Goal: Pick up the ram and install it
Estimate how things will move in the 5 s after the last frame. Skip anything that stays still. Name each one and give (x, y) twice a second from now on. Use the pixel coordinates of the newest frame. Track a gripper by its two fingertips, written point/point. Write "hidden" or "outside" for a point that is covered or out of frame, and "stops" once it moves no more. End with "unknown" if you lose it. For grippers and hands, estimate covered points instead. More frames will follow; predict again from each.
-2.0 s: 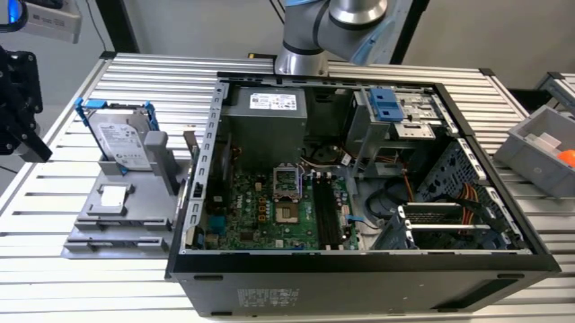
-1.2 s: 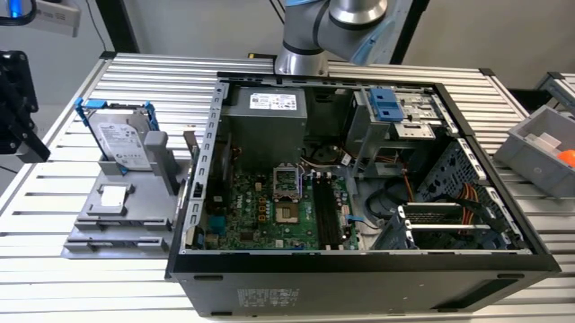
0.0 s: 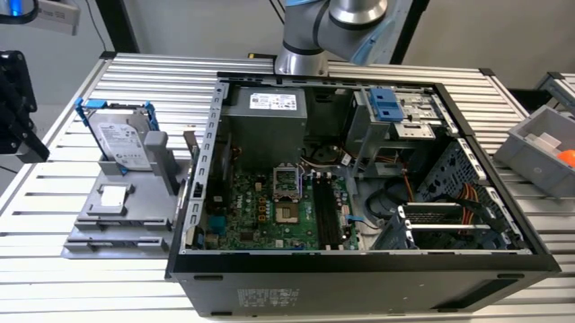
gripper: (38, 147)/(31, 164) (41, 120)/(16, 183) (40, 120)/(17, 183) (39, 120)/(17, 183) (39, 120)/(18, 183) (43, 121)/(18, 185) (46, 123)/(18, 187) (47, 125)/(20, 189) (47, 131)/(18, 194) (51, 133)/(22, 195) (55, 137)/(24, 198)

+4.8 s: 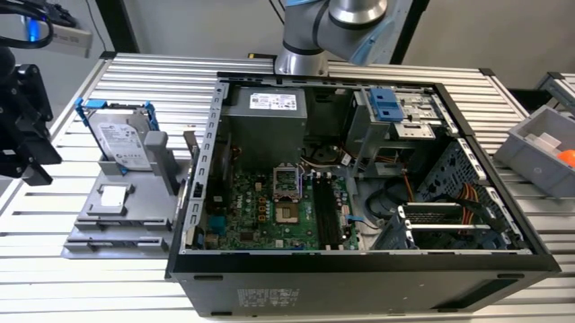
gripper: (53, 135)/(24, 197) (57, 139)/(27, 200) (61, 143)/(32, 204) (66, 147)/(39, 207) (73, 150)/(46, 211) (77, 152)/(51, 213) (80, 154)/(55, 214) (82, 156)/(57, 216) stops

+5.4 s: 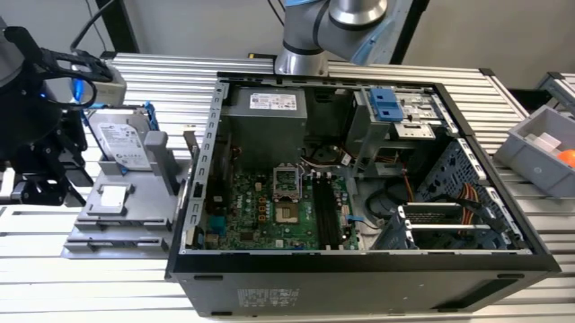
gripper: (86, 161)/(62, 220) (89, 165)/(65, 224) (91, 169)/(69, 227) (94, 172)/(72, 230) (95, 173)/(73, 231) (97, 176)/(75, 234) (99, 179)/(78, 236) (101, 181)/(81, 239) (103, 184)/(83, 241) (105, 187)/(86, 243) (107, 189)/(88, 245)

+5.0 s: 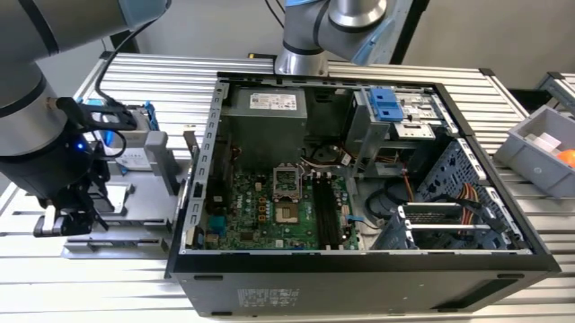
gripper: (107, 189)/(88, 245) (109, 191)/(89, 247) (110, 193)/(90, 248) (112, 194)/(92, 250) (113, 197)/(94, 252) (115, 199)/(96, 254) (116, 201)/(97, 256) (117, 203)/(99, 258) (118, 205)/(100, 259) stops

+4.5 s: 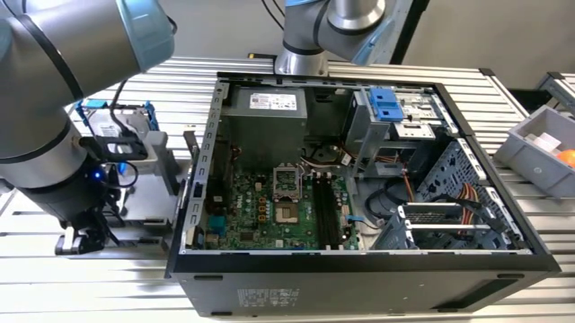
gripper: (118, 206)/(100, 260) (119, 208)/(101, 262) (120, 210)/(103, 263) (121, 212)/(104, 265) (122, 213)/(105, 266) (123, 214)/(105, 267) (123, 215)/(106, 267) (123, 215)/(106, 267) (123, 215)/(106, 267) (123, 215)/(106, 267) (118, 243)/(118, 243)

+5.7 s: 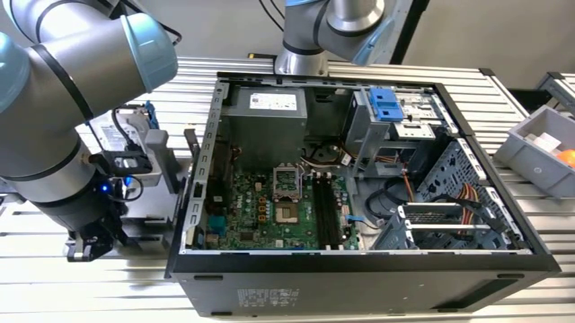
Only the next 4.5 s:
RAM stick: (116, 240) (114, 239) (113, 238) (112, 237) (111, 236) (109, 235) (108, 234) (107, 233) stops
gripper: (118, 243)/(118, 243) (116, 241)/(116, 241) (116, 240)/(116, 240) (115, 239)/(115, 239) (114, 238)/(114, 238) (113, 237)/(113, 237) (113, 236)/(113, 236) stops

